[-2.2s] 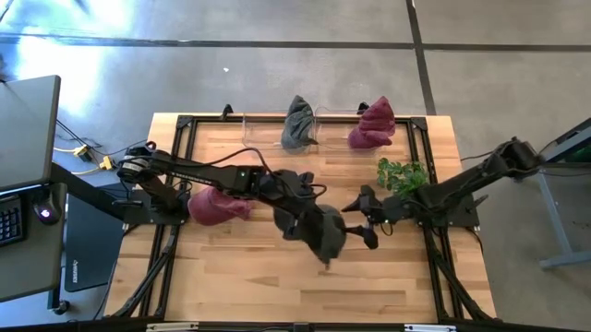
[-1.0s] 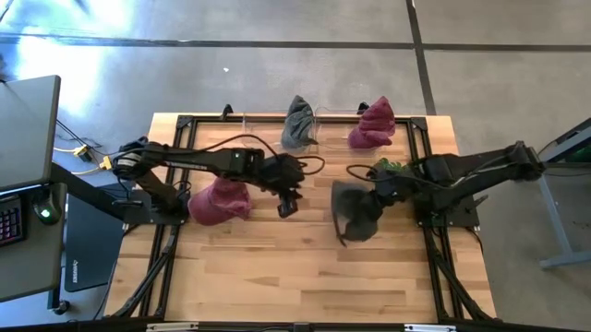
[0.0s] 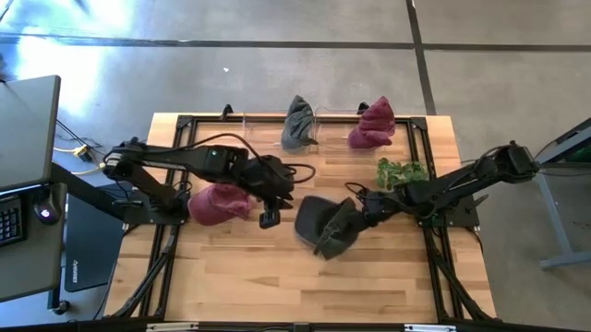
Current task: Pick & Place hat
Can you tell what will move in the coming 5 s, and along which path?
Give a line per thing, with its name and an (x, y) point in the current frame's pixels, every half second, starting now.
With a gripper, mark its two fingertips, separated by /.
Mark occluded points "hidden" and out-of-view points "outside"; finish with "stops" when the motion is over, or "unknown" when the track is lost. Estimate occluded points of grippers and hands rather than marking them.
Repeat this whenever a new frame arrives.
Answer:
dark gray cap: (328, 227) (342, 240) (336, 238) (337, 228) (337, 226) (337, 226) (341, 223) (346, 218) (351, 214) (344, 217) (339, 223)
robot's left gripper: (292, 199)/(292, 206) (293, 207)/(293, 214) (293, 206)/(293, 213) (290, 208)/(290, 215) (303, 212)/(304, 219) (304, 203)/(309, 215) (316, 215)/(319, 222) (319, 220)/(319, 221) (326, 210)/(326, 210) (316, 208)/(316, 208) (315, 214)/(315, 214)
robot's right gripper: (348, 227)/(348, 227) (361, 244)/(366, 244) (357, 231)/(358, 231) (365, 221)/(369, 220) (364, 213)/(366, 212) (371, 230)/(372, 228) (383, 244)/(384, 242) (393, 231)/(394, 229) (353, 207)/(353, 206) (341, 203)/(341, 203) (352, 196)/(352, 196)

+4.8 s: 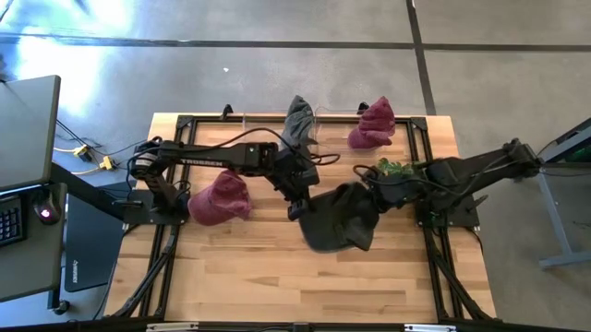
dark gray cap: (340, 219) (337, 230) (339, 228) (337, 228) (337, 227) (337, 225) (335, 226) (331, 229) (320, 231) (322, 229) (326, 219)
robot's left gripper: (315, 210)/(315, 210) (315, 221)/(315, 221) (314, 219)/(314, 219) (311, 218)/(311, 218) (313, 213)/(313, 213) (313, 215)/(313, 215) (312, 216)/(312, 216) (305, 217)/(305, 217) (298, 220)/(298, 220) (302, 221)/(302, 221) (308, 220)/(308, 220)
robot's right gripper: (348, 208)/(348, 208) (339, 192)/(339, 192) (356, 214)/(356, 214) (361, 220)/(361, 220) (355, 250)/(355, 250) (345, 209)/(346, 209) (339, 211)/(339, 211) (339, 209)/(339, 209) (367, 241)/(363, 236) (363, 231)/(352, 224) (347, 226)/(344, 224)

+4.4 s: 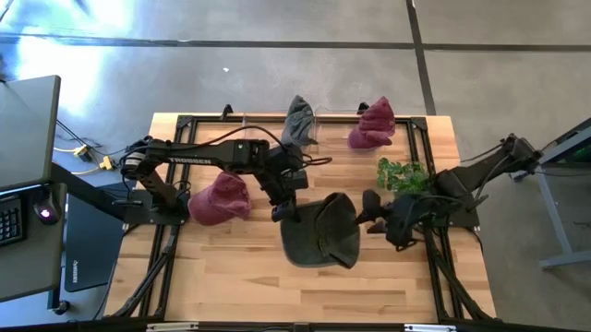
dark gray cap: (321, 231) (325, 221) (329, 210) (327, 194) (298, 154) (282, 130) (286, 128) (286, 126) (286, 124) (287, 123) (290, 125)
robot's left gripper: (299, 221)/(299, 221) (308, 219)/(308, 219) (304, 212)/(304, 214) (250, 155)/(253, 161) (219, 115)/(224, 122) (235, 133)/(239, 139) (243, 143)/(244, 145) (245, 141)/(246, 143) (242, 128)/(244, 129) (277, 122)/(278, 123) (291, 122)/(292, 123)
robot's right gripper: (367, 232)/(355, 223) (346, 225)/(342, 221) (353, 227)/(352, 226) (325, 193)/(325, 192) (275, 139)/(275, 139) (278, 117)/(279, 117) (275, 115)/(276, 115) (281, 109)/(282, 110) (285, 104)/(293, 105) (326, 108)/(336, 102) (331, 117)/(341, 109)

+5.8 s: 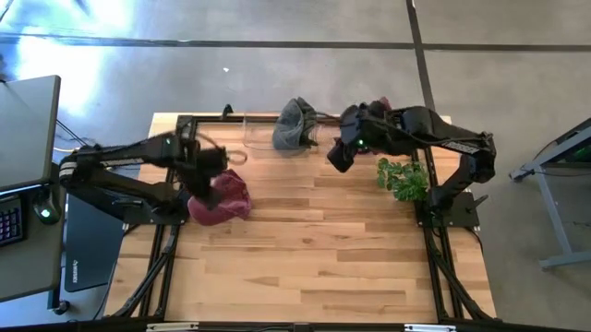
maroon cap: (221, 200) (267, 205) (313, 209) (329, 213) (331, 213) (341, 210) (355, 204) (355, 204) (356, 203) (358, 203) (353, 197)
robot's left gripper: (208, 199)/(210, 201) (208, 199)/(217, 201) (273, 200)/(276, 202) (273, 221)/(275, 223) (294, 234)/(305, 237) (315, 225)/(323, 223) (331, 207)/(331, 207) (330, 232)/(336, 233) (328, 220)/(338, 218) (337, 221)/(347, 218) (348, 205)/(354, 204)
robot's right gripper: (336, 139)/(346, 128) (354, 163)/(360, 149) (376, 197)/(382, 186) (354, 217)/(363, 212) (340, 225)/(346, 220) (359, 212)/(363, 205) (368, 202)/(371, 196) (368, 204)/(371, 197) (368, 204)/(371, 197) (368, 205)/(371, 199) (369, 208)/(372, 202)

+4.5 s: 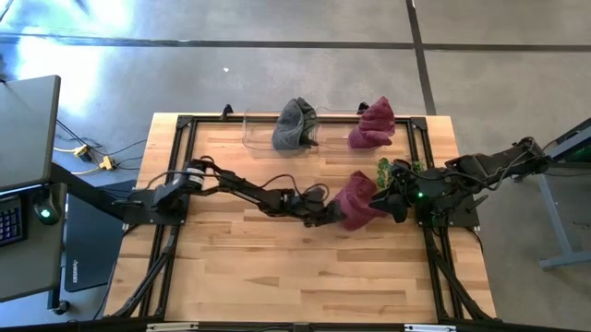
maroon cap: (358, 203) (353, 197) (347, 190) (341, 188) (333, 199) (326, 210) (320, 220) (320, 220) (322, 221) (329, 219) (332, 212)
robot's left gripper: (337, 221)/(347, 218) (348, 205)/(354, 204) (353, 204)/(354, 204) (316, 189)/(316, 189) (306, 207)/(306, 207) (283, 218)/(279, 228) (286, 227)/(293, 238) (294, 201)/(301, 209) (300, 218)/(303, 225) (310, 216)/(310, 217) (306, 215)/(306, 215)
robot's right gripper: (368, 205)/(371, 199) (369, 208)/(372, 202) (370, 210)/(372, 204) (369, 208)/(372, 201) (368, 204)/(371, 197) (368, 205)/(372, 198) (353, 216)/(359, 208) (358, 219)/(362, 211) (363, 218)/(366, 210) (363, 223)/(365, 215) (343, 201)/(343, 200)

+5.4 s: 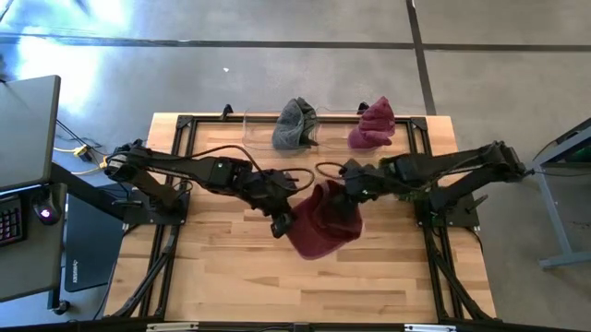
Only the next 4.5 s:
maroon cap: (324, 221) (319, 228) (316, 227) (315, 219) (311, 223) (306, 236) (314, 232) (322, 227) (334, 217) (339, 171)
robot's left gripper: (298, 218)/(298, 218) (292, 224)/(292, 224) (290, 220)/(290, 220) (288, 213)/(288, 213) (285, 208)/(285, 208) (275, 228)/(275, 228) (286, 223)/(286, 223) (290, 221)/(290, 221) (288, 194)/(289, 201) (253, 150)/(258, 159)
robot's right gripper: (337, 197)/(337, 197) (318, 192)/(318, 192) (324, 217)/(324, 217) (332, 220)/(332, 219) (334, 214)/(334, 214) (356, 234)/(348, 224) (354, 228)/(346, 221) (348, 220)/(346, 219) (348, 216)/(347, 214) (348, 164)/(348, 164)

